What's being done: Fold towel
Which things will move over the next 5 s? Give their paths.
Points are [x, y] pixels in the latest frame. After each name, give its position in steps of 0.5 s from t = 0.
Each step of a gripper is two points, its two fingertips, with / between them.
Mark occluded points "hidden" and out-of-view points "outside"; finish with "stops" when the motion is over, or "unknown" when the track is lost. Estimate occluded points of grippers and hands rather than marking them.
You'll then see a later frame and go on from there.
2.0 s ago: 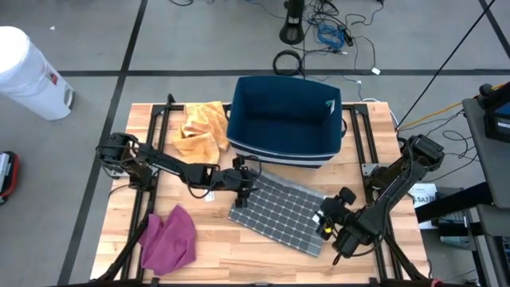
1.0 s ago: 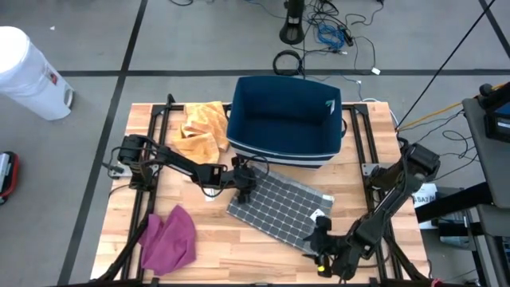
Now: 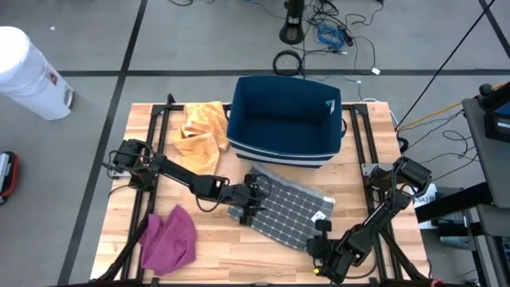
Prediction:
grey checked towel: [280, 207] [277, 204] [268, 202] [260, 200] [257, 199] [257, 199] [257, 199] [257, 199] [256, 200] [256, 201] [256, 204]
robot's left gripper: [267, 198]/[266, 210] [272, 213]/[268, 225] [270, 223]/[265, 235] [270, 213]/[268, 225] [269, 212]/[268, 219] [266, 218]/[266, 218] [266, 218]/[266, 218] [265, 218]/[265, 218] [266, 219]/[266, 219] [265, 221]/[265, 221] [263, 231]/[263, 231]
robot's right gripper: [308, 247]/[308, 246] [298, 238]/[298, 238] [279, 227]/[279, 227] [267, 221]/[267, 221] [267, 221]/[267, 220] [285, 237]/[286, 224] [297, 236]/[299, 223] [299, 233]/[302, 222] [297, 232]/[301, 220] [295, 226]/[297, 219] [298, 238]/[298, 238]

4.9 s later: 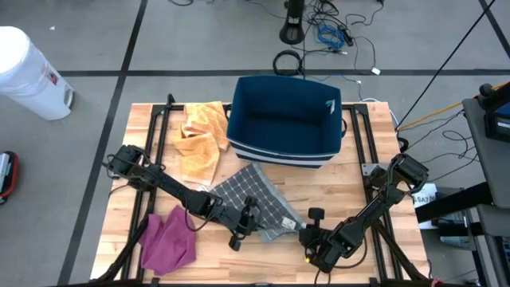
grey checked towel: [255, 203] [262, 211] [264, 216] [261, 211] [258, 206] [256, 202] [251, 192] [250, 193] [250, 198] [249, 197] [249, 193]
robot's left gripper: [263, 230]/[263, 230] [263, 229]/[263, 229] [262, 236]/[262, 236] [260, 236]/[260, 237] [255, 220]/[255, 221] [252, 212]/[252, 212] [253, 213]/[253, 213] [255, 219]/[255, 219] [256, 227]/[256, 227] [249, 239]/[249, 239] [243, 226]/[242, 226]
robot's right gripper: [298, 233]/[298, 232] [298, 256]/[298, 256] [300, 259]/[300, 259] [293, 246]/[293, 246] [291, 229]/[291, 229] [288, 217]/[288, 217] [278, 204]/[278, 204] [272, 209]/[272, 208] [269, 205]/[269, 205] [269, 205]/[269, 205] [268, 201]/[268, 200]

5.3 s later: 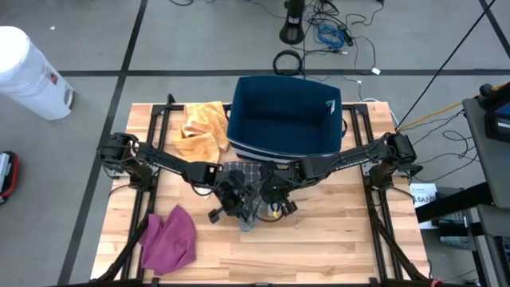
grey checked towel: [249, 191] [253, 188] [253, 189] [253, 189] [253, 189] [253, 189] [254, 189] [263, 196] [274, 212] [281, 224] [281, 224]
robot's left gripper: [243, 220]/[243, 220] [248, 206]/[248, 206] [250, 199]/[249, 200] [253, 194]/[248, 199] [255, 184]/[249, 192] [252, 185]/[246, 193] [247, 200]/[241, 208] [241, 203]/[235, 211] [252, 204]/[246, 213] [270, 209]/[267, 217] [272, 199]/[271, 208]
robot's right gripper: [267, 195]/[265, 193] [274, 183]/[272, 174] [276, 198]/[273, 189] [276, 208]/[273, 199] [274, 223]/[271, 214] [263, 222]/[261, 214] [255, 217]/[253, 209] [271, 220]/[271, 220] [290, 246]/[290, 245] [285, 253]/[284, 248] [289, 251]/[288, 240]

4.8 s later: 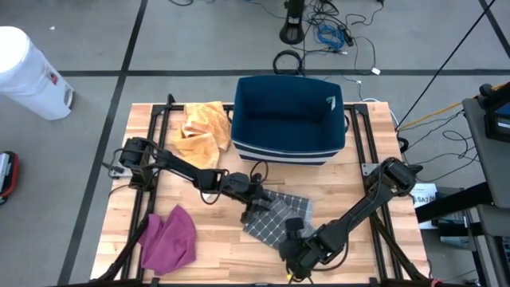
robot's right gripper: [286, 254]/[284, 243] [291, 252]/[291, 241] [290, 251]/[290, 240] [289, 245]/[288, 234] [288, 221]/[291, 212] [281, 217]/[285, 208] [276, 220]/[277, 211] [281, 212]/[281, 204] [281, 219]/[279, 209] [285, 212]/[285, 202] [281, 214]/[281, 206]

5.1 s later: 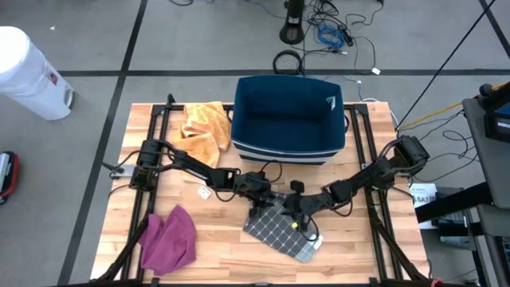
grey checked towel: [281, 225] [281, 226] [280, 226] [280, 226] [280, 226] [279, 224] [279, 219] [278, 212] [277, 207] stops
robot's left gripper: [274, 198]/[273, 206] [276, 199]/[273, 212] [276, 206]/[272, 218] [273, 214]/[273, 215] [271, 217]/[271, 217] [272, 217]/[272, 217] [268, 203]/[268, 203] [267, 186]/[267, 186] [269, 181]/[269, 181] stops
robot's right gripper: [280, 213]/[280, 208] [281, 214]/[281, 214] [276, 217]/[276, 217] [277, 216]/[277, 215] [294, 203]/[294, 198] [299, 207]/[299, 203] [301, 208]/[302, 204] [304, 212]/[304, 207] [304, 216]/[305, 211] [309, 213]/[310, 206] [299, 234]/[299, 223]

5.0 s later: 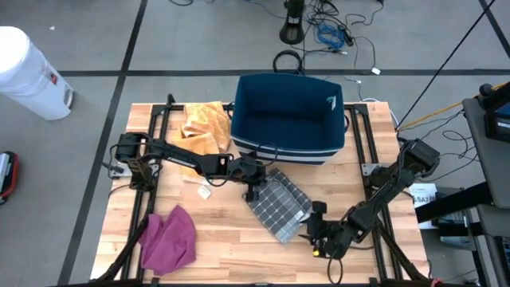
grey checked towel: [278, 205] [278, 202] [279, 201] [280, 199] [281, 195] [284, 189] [285, 185] stops
robot's left gripper: [268, 180]/[268, 180] [268, 178]/[268, 178] [269, 179]/[269, 179] [269, 181]/[269, 181] [269, 181]/[269, 181] [269, 178]/[269, 178] [268, 172]/[268, 172] [265, 170]/[265, 170] [265, 170]/[265, 170] [263, 167]/[265, 173] [258, 163]/[260, 173]
robot's right gripper: [299, 234]/[299, 223] [294, 229]/[294, 219] [293, 225]/[294, 216] [293, 215]/[294, 209] [300, 205]/[300, 205] [311, 189]/[311, 189] [311, 182]/[311, 182] [312, 178]/[313, 174] [317, 185]/[322, 178] [287, 208]/[289, 200] [293, 203]/[296, 197]

